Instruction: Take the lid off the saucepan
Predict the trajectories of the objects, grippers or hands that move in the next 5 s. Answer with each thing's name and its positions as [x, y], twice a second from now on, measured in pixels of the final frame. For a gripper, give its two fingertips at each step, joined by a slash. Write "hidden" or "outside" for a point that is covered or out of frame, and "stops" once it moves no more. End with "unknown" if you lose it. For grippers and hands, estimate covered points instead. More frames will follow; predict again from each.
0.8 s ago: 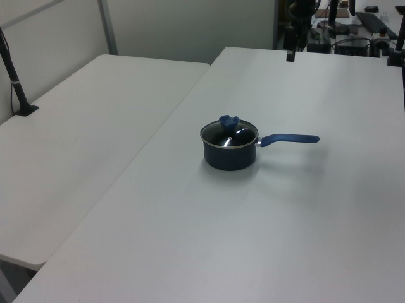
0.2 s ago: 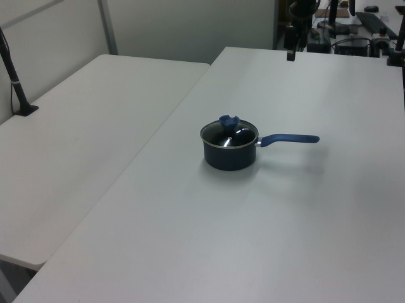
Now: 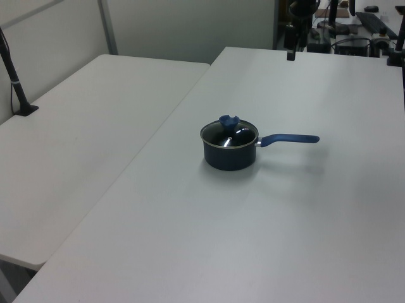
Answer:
glass lid with blue knob: [229, 133] [229, 133] [229, 133] [229, 133] [229, 133] [229, 133] [227, 132] [239, 117] [262, 94] [271, 108] [271, 115]
robot gripper: [290, 60]/[301, 50] [270, 71]/[281, 58] [249, 89]/[260, 75] [234, 111]/[245, 97] [228, 123]/[239, 109] [224, 129]/[235, 115] [224, 130]/[231, 120] [238, 113]/[243, 106] [259, 88]/[265, 83] [269, 104]/[274, 98] [266, 106]/[274, 94]

